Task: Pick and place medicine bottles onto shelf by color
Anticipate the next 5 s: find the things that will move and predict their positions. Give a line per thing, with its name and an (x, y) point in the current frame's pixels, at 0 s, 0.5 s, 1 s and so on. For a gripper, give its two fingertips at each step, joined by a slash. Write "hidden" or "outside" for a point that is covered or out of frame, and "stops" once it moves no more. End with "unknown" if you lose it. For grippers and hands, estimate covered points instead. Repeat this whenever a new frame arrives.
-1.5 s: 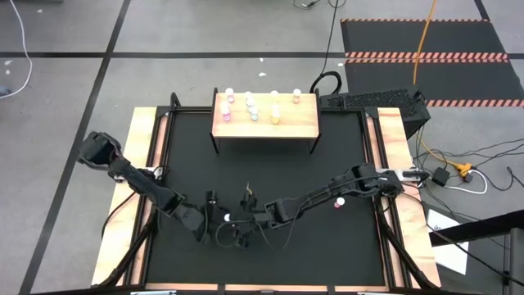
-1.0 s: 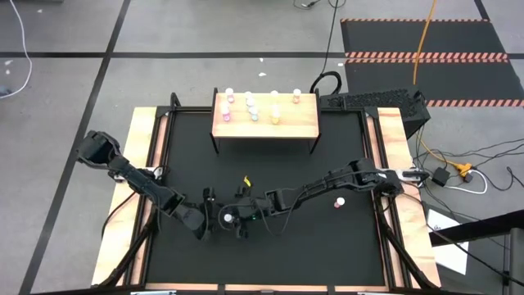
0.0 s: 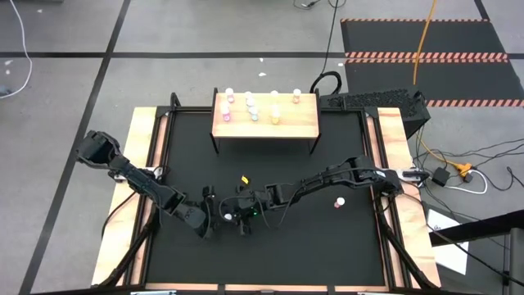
red bottle with white cap: (228, 219) (252, 178) (276, 136) (296, 103) stops
left gripper: (229, 225)/(228, 213) (229, 222)/(229, 208) (229, 218)/(229, 204) (229, 214)/(229, 199) (232, 211)/(230, 196) (233, 210)/(231, 195) (233, 210)/(231, 195) (235, 210)/(232, 195) stops
right gripper: (224, 222)/(225, 215) (248, 180)/(250, 172) (271, 137)/(274, 130) (290, 103)/(294, 96) (292, 104)/(296, 96) (293, 104)/(297, 97) (294, 100)/(300, 91) (299, 127)/(303, 115) (311, 158)/(314, 144) (325, 187)/(326, 173) (334, 207)/(334, 194)

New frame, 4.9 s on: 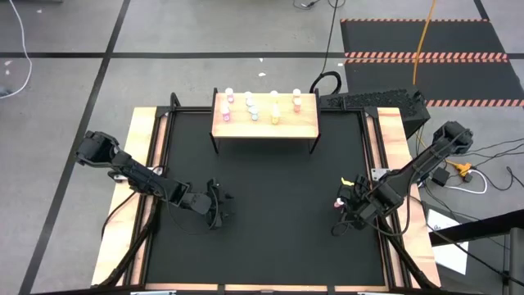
red bottle with white cap: (339, 202) (330, 188) (320, 173) (311, 159) (298, 120) (299, 113) stops
left gripper: (235, 214)/(234, 197) (236, 213)/(234, 196) (237, 211)/(235, 195) (237, 210)/(235, 194) (237, 207)/(234, 193) (238, 207)/(235, 193) (238, 211)/(235, 197) (243, 206)/(240, 194) (227, 187)/(226, 178) (212, 168)/(213, 162) (201, 156)/(203, 152)
right gripper: (336, 210)/(336, 197) (326, 194)/(327, 183) (316, 179)/(318, 169) (306, 163)/(309, 155) (294, 123)/(295, 116) (296, 116)/(296, 109) (294, 117)/(295, 110) (295, 115)/(294, 100) (307, 132)/(307, 122) (319, 150)/(320, 145) (334, 166)/(336, 163)

